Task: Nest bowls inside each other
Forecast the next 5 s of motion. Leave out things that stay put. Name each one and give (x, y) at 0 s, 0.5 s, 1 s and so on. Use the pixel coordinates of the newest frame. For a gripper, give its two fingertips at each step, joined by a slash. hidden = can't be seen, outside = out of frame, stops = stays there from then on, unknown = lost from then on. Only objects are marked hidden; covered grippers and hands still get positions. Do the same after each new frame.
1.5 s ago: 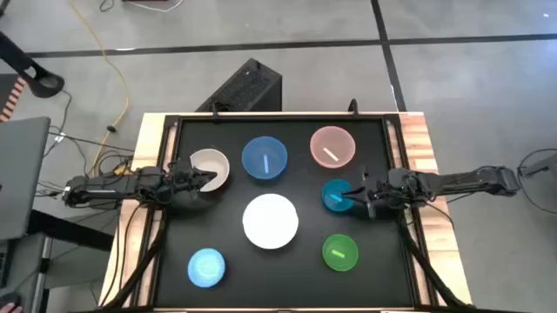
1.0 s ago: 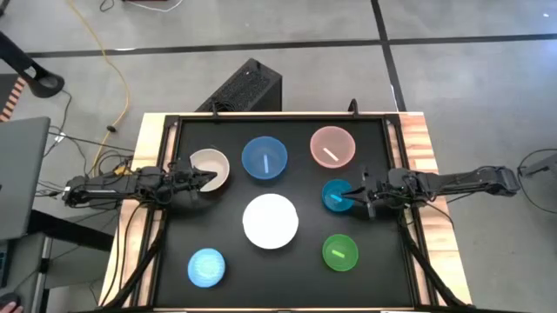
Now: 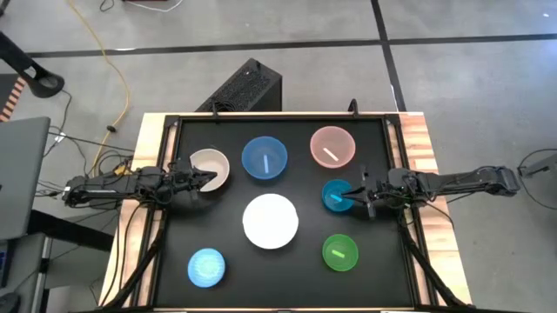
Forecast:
translucent pink bowl: (332, 147) (332, 147) (332, 147) (332, 147) (332, 147) (332, 147) (332, 147) (334, 147) (310, 167) (295, 185) (283, 201)
left gripper: (217, 173)/(217, 175) (216, 171)/(216, 173) (216, 170)/(216, 172) (214, 159)/(214, 161) (215, 150)/(220, 156) (218, 148)/(225, 159) (218, 149)/(226, 160) (218, 149)/(226, 160) (218, 149)/(226, 161) (220, 151)/(227, 163) (222, 153)/(228, 166)
right gripper: (341, 194)/(341, 196) (341, 192)/(341, 194) (341, 191)/(341, 192) (345, 158)/(344, 160) (348, 135)/(344, 140) (351, 132)/(343, 138) (351, 134)/(342, 141) (349, 135)/(345, 139) (327, 152)/(324, 155) (311, 169)/(309, 172) (299, 185)/(296, 188)

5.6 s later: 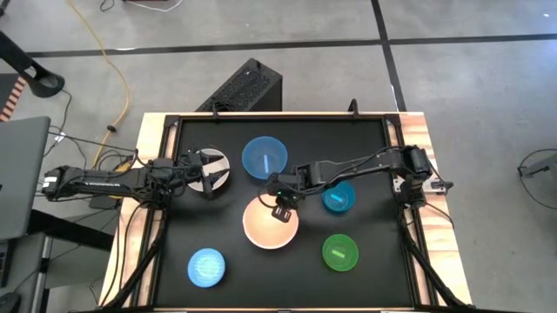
large translucent blue bowl: (265, 157) (265, 157) (265, 157) (265, 157) (265, 157) (265, 157) (265, 157) (265, 154) (265, 144) (265, 191) (264, 219)
right gripper: (284, 203)/(281, 207) (286, 204)/(279, 211) (285, 198)/(276, 206) (284, 187)/(274, 195) (283, 169)/(273, 176) (284, 146)/(274, 152) (284, 143)/(276, 149) (282, 143)/(276, 148) (281, 133)/(278, 136) (282, 175)/(279, 177) (280, 202)/(277, 204)

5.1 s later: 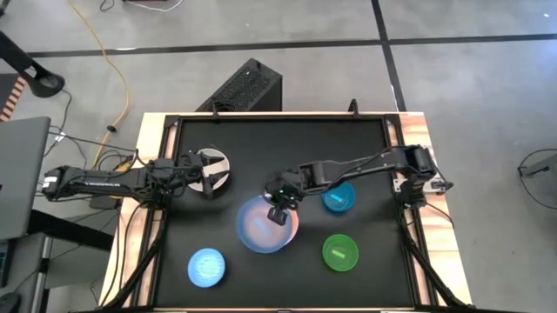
right gripper: (279, 207)/(277, 210) (280, 204)/(277, 206) (282, 202)/(279, 204) (283, 200)/(276, 205) (282, 196)/(273, 203) (279, 188)/(270, 195) (262, 186)/(256, 192) (251, 191)/(247, 195) (249, 196)/(247, 198) (266, 216)/(265, 219) (275, 220)/(275, 222)

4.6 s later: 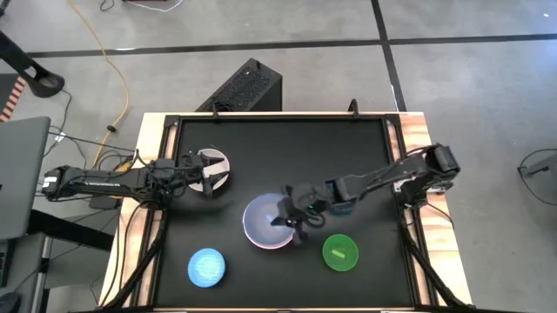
beige bowl: (207, 170) (207, 170) (207, 170) (207, 170) (207, 171) (206, 172) (208, 178) (208, 178) (209, 179) (221, 176) (247, 193)
left gripper: (225, 157)/(230, 171) (225, 157)/(230, 171) (221, 153)/(228, 165) (217, 149)/(225, 159) (214, 146)/(217, 157) (211, 145)/(204, 157) (210, 146)/(200, 156) (207, 154)/(198, 164) (205, 159)/(200, 165) (217, 156)/(215, 159) (248, 169)/(246, 172)
right gripper: (272, 222)/(270, 224) (276, 219)/(276, 221) (274, 213)/(274, 215) (272, 207)/(272, 209) (277, 201)/(277, 202) (287, 195)/(287, 197) (286, 193)/(286, 194) (285, 192)/(285, 193) (286, 193)/(286, 194) (293, 196)/(293, 198) (299, 197)/(299, 198)

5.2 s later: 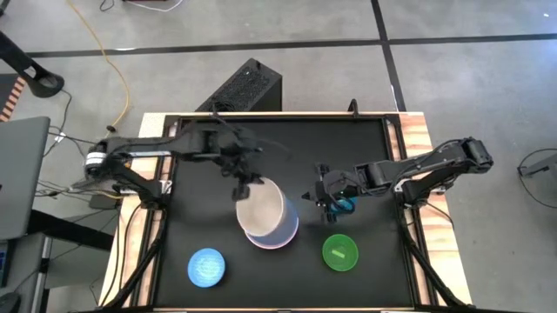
beige bowl: (259, 206) (266, 216) (269, 219) stops
light blue patterned bowl: (206, 268) (206, 268) (206, 268) (206, 268) (206, 268) (206, 268) (206, 268) (207, 266) (212, 259) (228, 245) (261, 221)
left gripper: (263, 181)/(260, 183) (272, 191)/(269, 194) (274, 194)/(271, 197) (271, 187)/(265, 194) (246, 187)/(238, 197) (222, 221)/(211, 230) (211, 248)/(200, 257) (209, 249)/(200, 257) (216, 241)/(210, 246) (234, 227)/(230, 230) (270, 205)/(266, 209)
right gripper: (301, 196)/(301, 197) (304, 197)/(304, 199) (305, 198)/(305, 200) (303, 198)/(303, 200) (303, 198)/(303, 200) (309, 213)/(309, 215) (306, 219)/(306, 220) (302, 222)/(302, 223) (301, 225)/(301, 227) stops

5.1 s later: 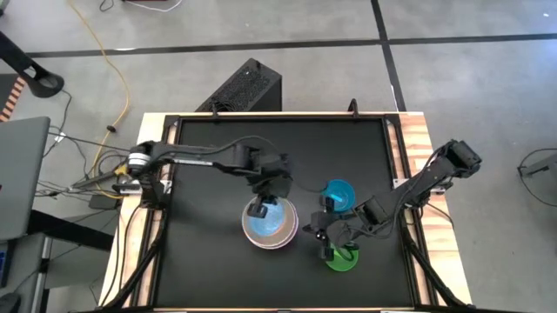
small green bowl: (340, 252) (340, 252) (340, 252) (340, 252) (340, 252) (340, 252) (340, 252) (340, 252) (338, 252) (321, 247) (282, 216)
left gripper: (277, 201)/(273, 204) (279, 205)/(275, 209) (280, 201)/(272, 209) (275, 199)/(267, 208) (260, 198)/(255, 207) (246, 199)/(243, 207) (237, 206)/(235, 214) (232, 211)/(231, 218) stops
right gripper: (302, 228)/(302, 230) (307, 230)/(307, 232) (307, 230)/(307, 232) (308, 231)/(308, 232) (311, 232)/(311, 234) (316, 233)/(317, 236) (325, 234)/(329, 240) (332, 235)/(336, 242) (334, 236)/(336, 239) (321, 228)/(322, 232) (288, 199)/(287, 202)

